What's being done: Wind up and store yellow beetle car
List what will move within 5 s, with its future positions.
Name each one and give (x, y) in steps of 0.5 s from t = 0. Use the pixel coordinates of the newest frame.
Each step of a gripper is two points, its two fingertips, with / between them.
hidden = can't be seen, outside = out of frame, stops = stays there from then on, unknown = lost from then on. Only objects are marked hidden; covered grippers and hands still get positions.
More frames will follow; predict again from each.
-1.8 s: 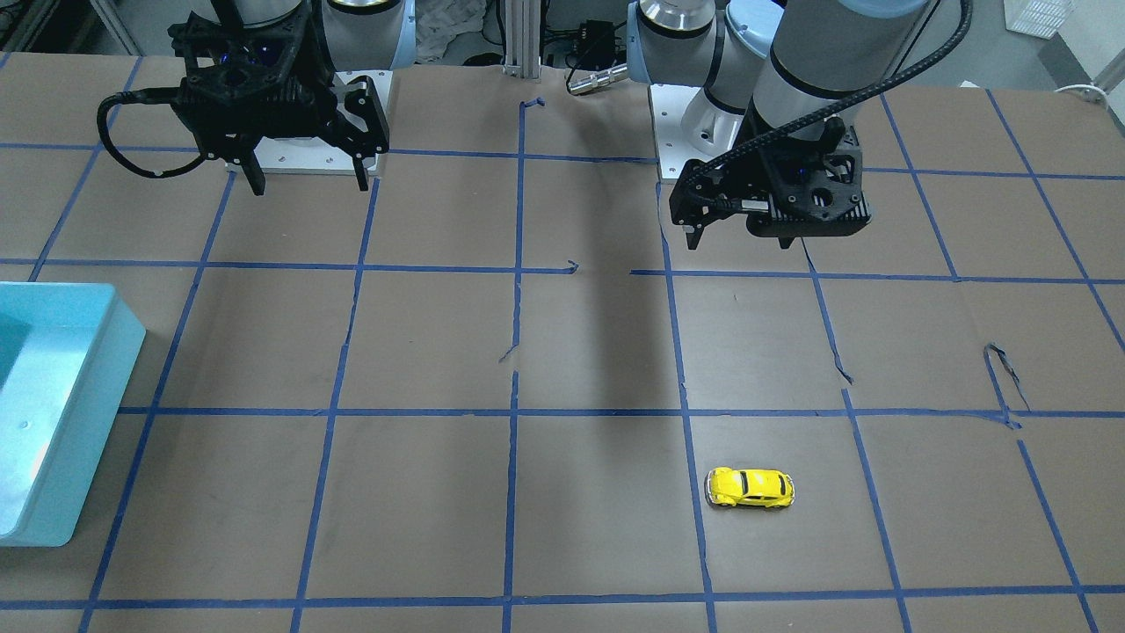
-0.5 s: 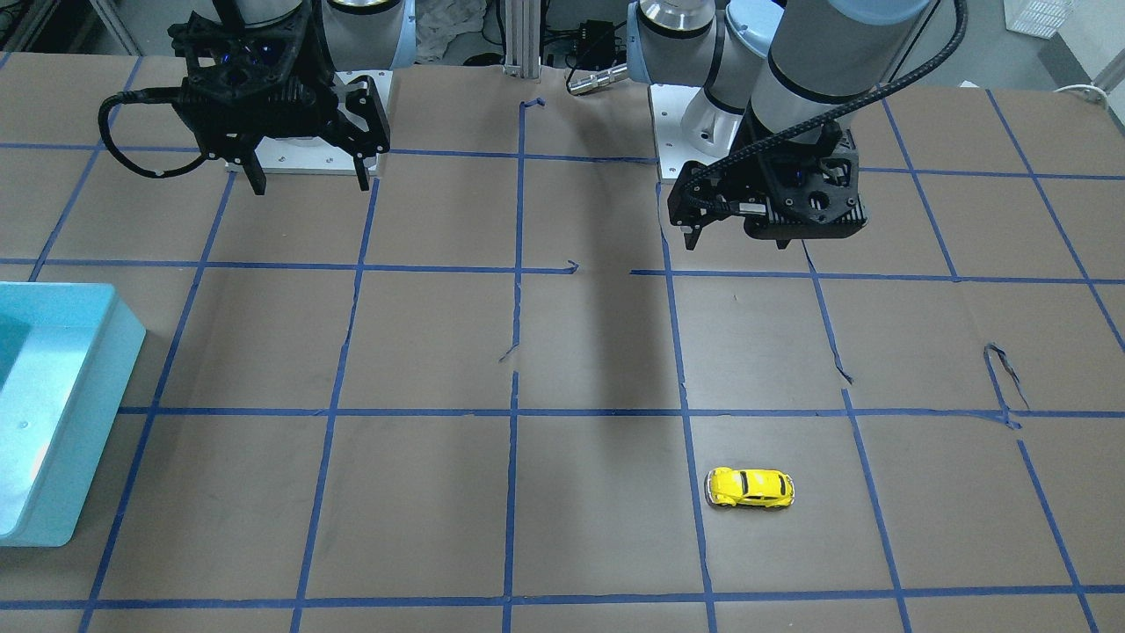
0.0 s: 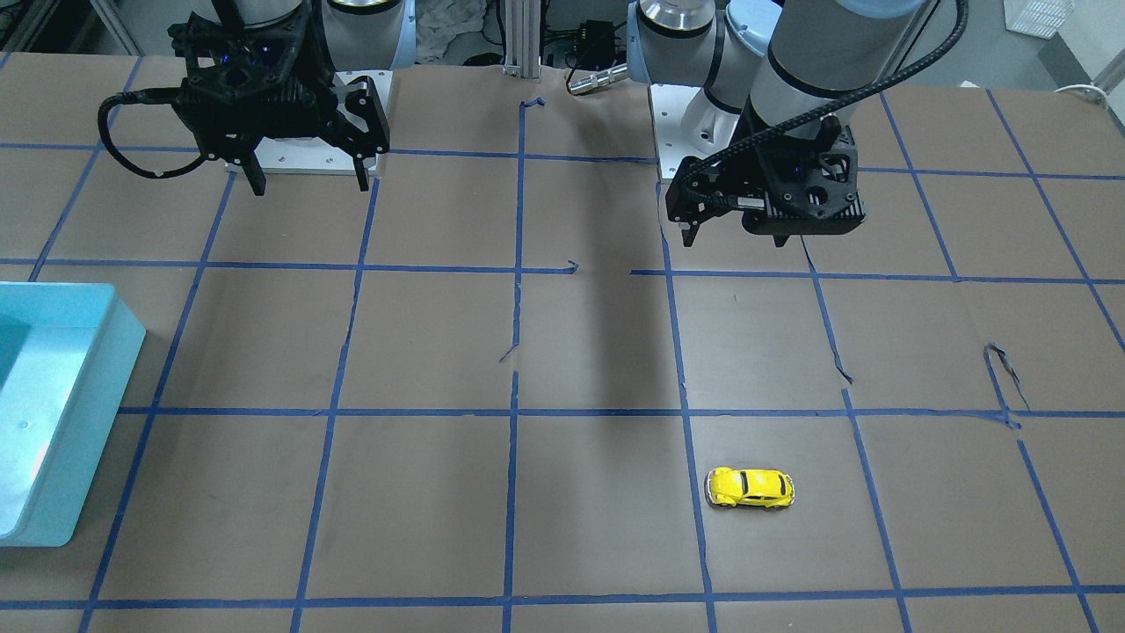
robot's left gripper: (772, 240)/(690, 240) (778, 238)/(695, 233) (785, 240)/(702, 235) (790, 244)/(707, 239) (801, 254)/(720, 253) (810, 256)/(740, 282) (836, 278)/(789, 324) (815, 346)/(795, 405) (789, 405)/(781, 467) (775, 440)/(773, 504) (762, 446)/(764, 510)

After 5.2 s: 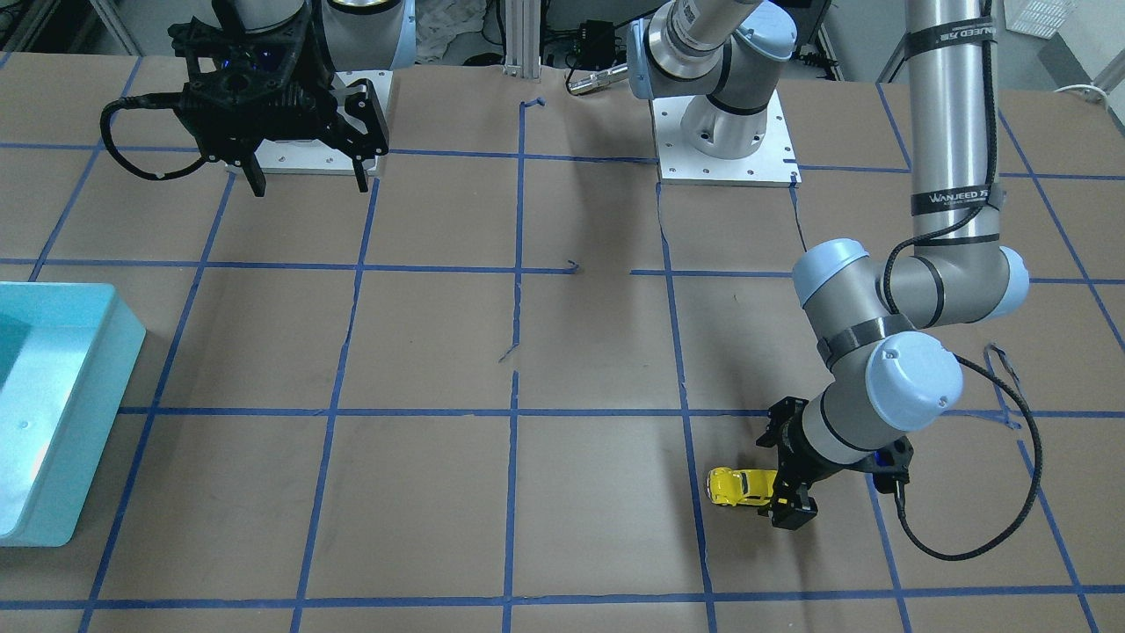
yellow beetle car: (751, 487) (749, 483) (740, 481) (726, 479) (712, 477) (711, 478) (717, 482) (729, 485) (749, 487) (767, 489) (777, 487)
robot's left gripper: (761, 447)/(763, 510) (758, 457)/(759, 502) (750, 470)/(752, 501) (723, 469)/(726, 500) (712, 460)/(718, 492) (712, 462)/(718, 493) (721, 467)/(727, 498) (734, 471)/(740, 502) (757, 474)/(763, 505) (773, 473)/(779, 503) (786, 471)/(791, 502)
robot's right gripper: (361, 184)/(267, 188) (364, 188)/(269, 191) (362, 198)/(268, 194) (362, 198)/(268, 194) (363, 197)/(269, 193) (358, 197)/(263, 194) (358, 197)/(263, 193) (360, 199)/(265, 197) (359, 209)/(263, 213) (362, 207)/(266, 213) (364, 201)/(271, 202)

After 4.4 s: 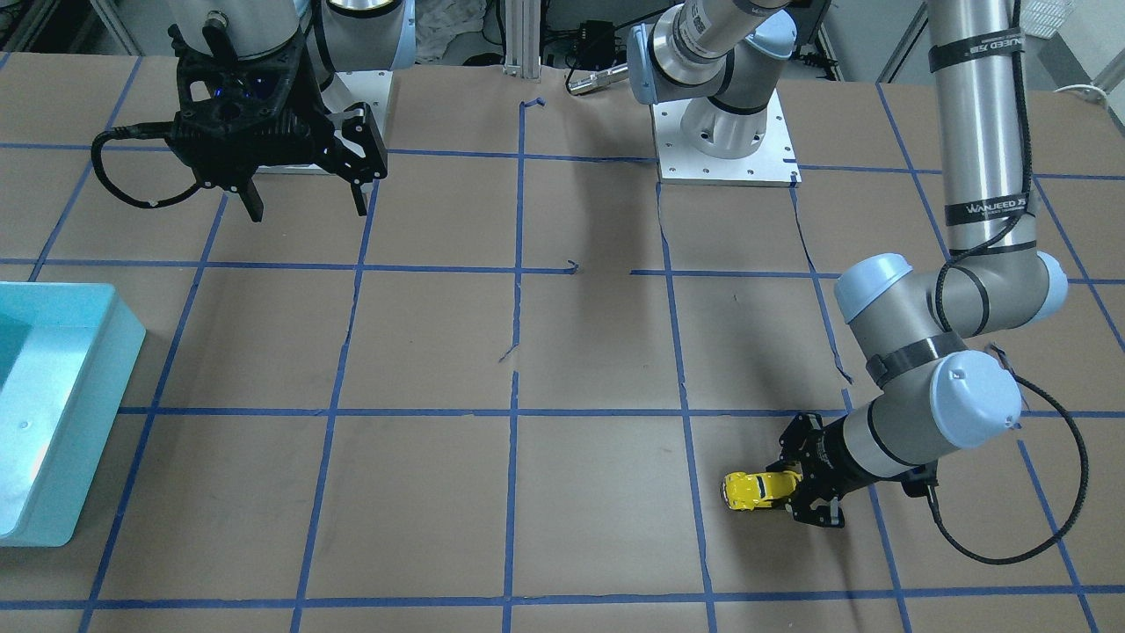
yellow beetle car: (765, 489) (775, 488) (786, 486) (796, 485) (727, 485) (567, 486) (361, 489) (223, 491) (179, 493) (146, 494) (146, 494)
robot's left gripper: (770, 473)/(776, 504) (784, 471)/(789, 502) (791, 471)/(796, 502) (799, 470)/(804, 501) (804, 459)/(816, 516) (833, 451)/(829, 510) (895, 365)/(840, 408) (863, 282)/(784, 301) (821, 274)/(738, 279) (825, 277)/(740, 274) (821, 286)/(737, 283)
robot's right gripper: (360, 208)/(265, 213) (364, 202)/(270, 203) (364, 201)/(271, 201) (364, 201)/(271, 202) (365, 201)/(271, 202) (364, 200)/(271, 201) (361, 201)/(266, 207) (376, 245)/(288, 257) (391, 281)/(312, 301) (368, 305)/(320, 362) (260, 363)/(243, 432)

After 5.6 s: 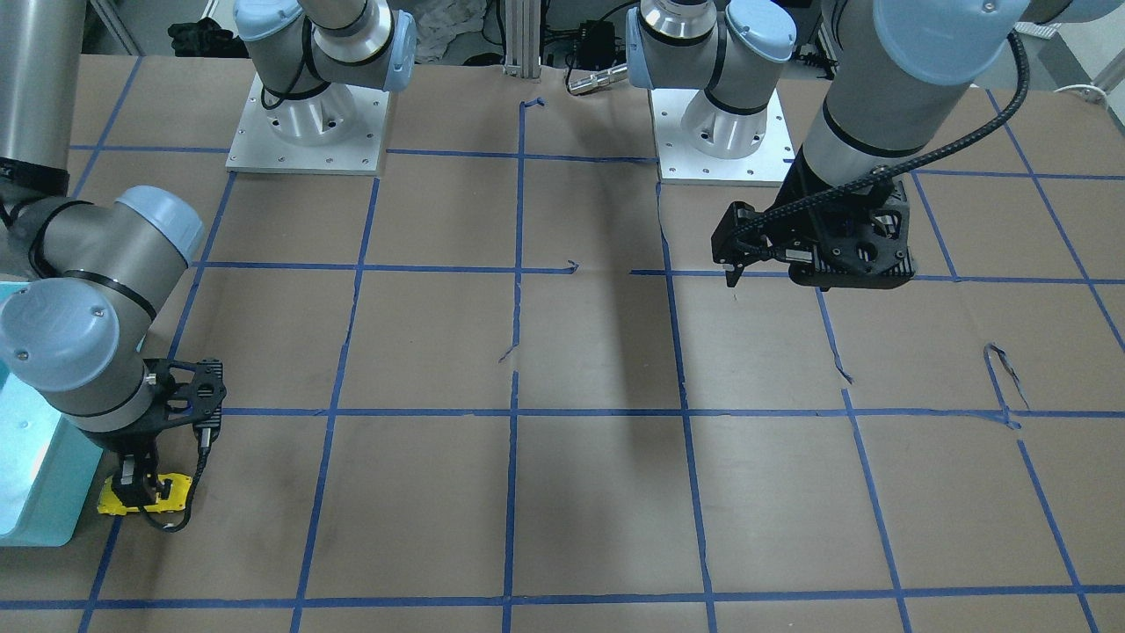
yellow beetle car: (146, 494) (146, 494) (146, 494) (144, 488) (142, 481) (110, 458) (59, 424) (18, 404) (7, 407) (14, 421) (19, 433)
robot's left gripper: (816, 284)/(733, 280) (811, 283)/(729, 280) (807, 282)/(726, 278) (809, 281)/(728, 278) (811, 279)/(729, 276) (812, 279)/(730, 276) (823, 277)/(740, 275) stops
robot's right gripper: (162, 414)/(157, 484) (151, 431)/(130, 500) (152, 443)/(132, 507) (154, 453)/(140, 500) (150, 461)/(140, 492) (165, 445)/(153, 478) (99, 404)/(83, 438) outside (1, 406)/outside (5, 403)/outside outside

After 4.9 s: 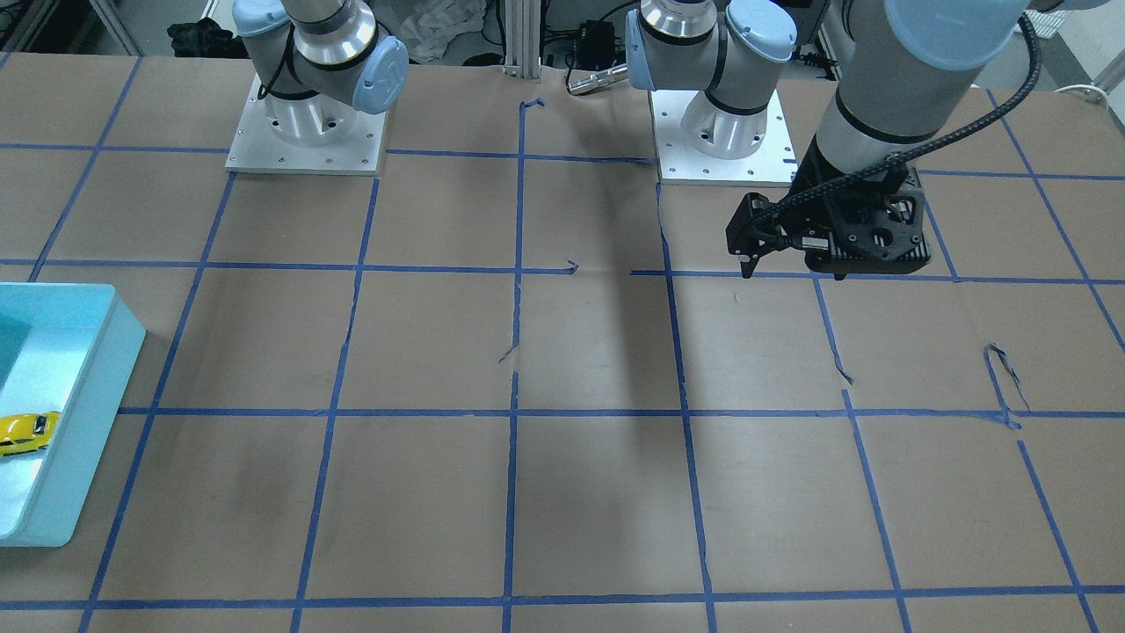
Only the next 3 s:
robot's right gripper: outside outside (153, 216)/(72, 275) (267, 225)/(168, 251) (286, 216)/(188, 225) (268, 236)/(167, 235) (297, 252)/(198, 251)

